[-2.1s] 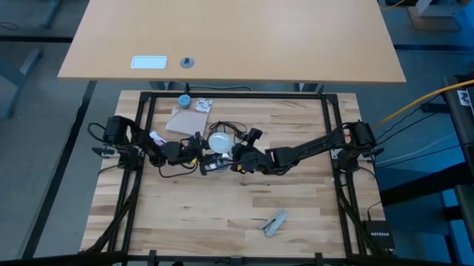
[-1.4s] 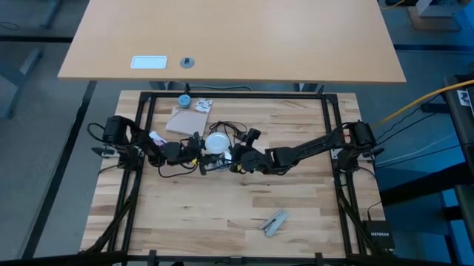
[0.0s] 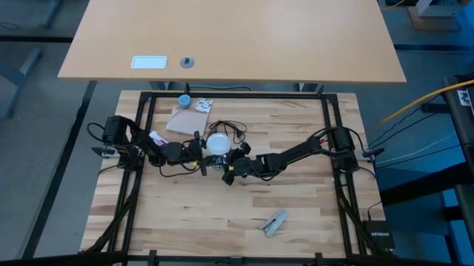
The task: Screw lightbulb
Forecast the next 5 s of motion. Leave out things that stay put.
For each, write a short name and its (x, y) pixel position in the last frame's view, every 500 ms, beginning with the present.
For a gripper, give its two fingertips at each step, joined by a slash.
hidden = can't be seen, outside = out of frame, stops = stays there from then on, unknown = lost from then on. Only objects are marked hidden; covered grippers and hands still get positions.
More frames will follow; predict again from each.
robot's right gripper: (219, 163)/(224, 154) (219, 161)/(225, 152) (220, 157)/(226, 148) (238, 142)/(245, 133) (226, 129)/(234, 120) (221, 134)/(228, 124) (216, 138)/(222, 128) stops

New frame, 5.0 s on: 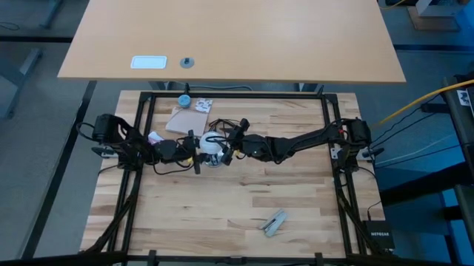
robot's right gripper: (214, 141)/(220, 131) (216, 138)/(221, 128) (219, 132)/(226, 122) (226, 142)/(233, 132) (224, 169)/(227, 158) (219, 173)/(223, 164) (220, 166)/(225, 158) (218, 161)/(224, 153) (215, 166)/(220, 157) (215, 166)/(221, 158) (219, 159)/(226, 151)

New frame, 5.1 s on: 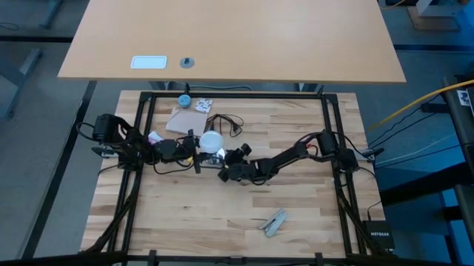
white light bulb: (211, 143) (212, 143) (211, 143) (209, 141) (210, 142) (213, 143) (213, 143) (212, 144) (214, 147) (217, 149) (218, 150)
robot's left gripper: (215, 145)/(216, 152) (215, 146)/(216, 152) (215, 146)/(216, 152) (215, 145)/(216, 151) (215, 146)/(216, 152) (215, 147)/(216, 153) (215, 148)/(216, 154) (215, 148)/(216, 154) (219, 153)/(220, 159) stops
robot's right gripper: (220, 157)/(227, 150) (212, 162)/(218, 153) (216, 165)/(222, 157) (219, 159)/(226, 151) (216, 164)/(222, 155) (215, 165)/(221, 156) (224, 164)/(229, 156) (222, 167)/(227, 157) (222, 167)/(227, 158) (223, 171)/(228, 161) (221, 172)/(227, 164)

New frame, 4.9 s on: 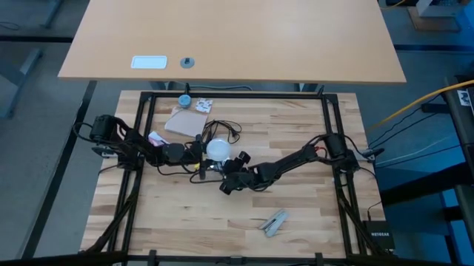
white light bulb: (218, 150) (218, 150) (218, 149) (219, 150) (221, 151) (222, 152) (222, 152) (222, 151) (223, 148) (224, 147) (228, 147)
black power cord: (222, 132) (222, 132) (222, 132) (222, 132) (222, 133) (221, 134) (221, 134) (219, 137) (213, 140) (208, 141) (207, 144)
robot's left gripper: (220, 154)/(221, 161) (220, 154)/(221, 161) (220, 154)/(221, 161) (221, 155)/(221, 162) (223, 154)/(224, 161) (224, 155)/(224, 162) (224, 155)/(225, 162) (224, 155)/(225, 162) (224, 152)/(225, 159) (225, 149)/(226, 156) (233, 151)/(234, 158)
robot's right gripper: (220, 172)/(225, 163) (224, 170)/(230, 162) (226, 163)/(233, 155) (227, 160)/(234, 152) (223, 169)/(229, 160) (223, 171)/(228, 162) (223, 176)/(228, 167) (229, 169)/(235, 161) (232, 161)/(239, 154) (230, 170)/(236, 161) (229, 173)/(235, 164)

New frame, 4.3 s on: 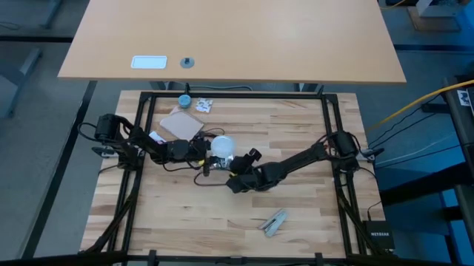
black power cord: (208, 140) (208, 143) (207, 145) (207, 147) (206, 150) (206, 161) (207, 170) (207, 170) (211, 173) (215, 177) (216, 179)
robot's right gripper: (230, 166)/(237, 157) (228, 173)/(234, 164) (232, 170)/(239, 162) (232, 171)/(238, 162) (236, 165)/(243, 157) (242, 159)/(248, 151) (232, 169)/(239, 160) (232, 167)/(238, 159) (238, 161)/(245, 153) (237, 162)/(244, 154) (227, 176)/(234, 169)

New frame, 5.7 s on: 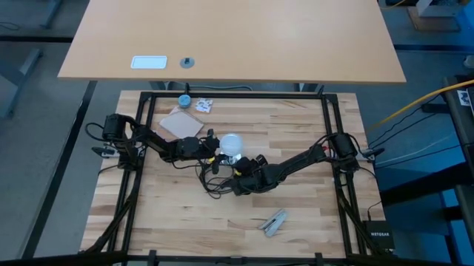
black power cord: (216, 181) (218, 182) (219, 183) (222, 184) (229, 185) (232, 185) (231, 185) (233, 183) (243, 173) (251, 167) (254, 161)
robot's right gripper: (235, 170)/(243, 163) (230, 174)/(238, 169) (231, 175)/(239, 170) (242, 166)/(251, 162) (249, 152)/(258, 148) (244, 162)/(253, 157) (237, 174)/(245, 169) (242, 165)/(250, 161) (244, 149)/(252, 145) (241, 152)/(250, 147) (232, 168)/(239, 161)

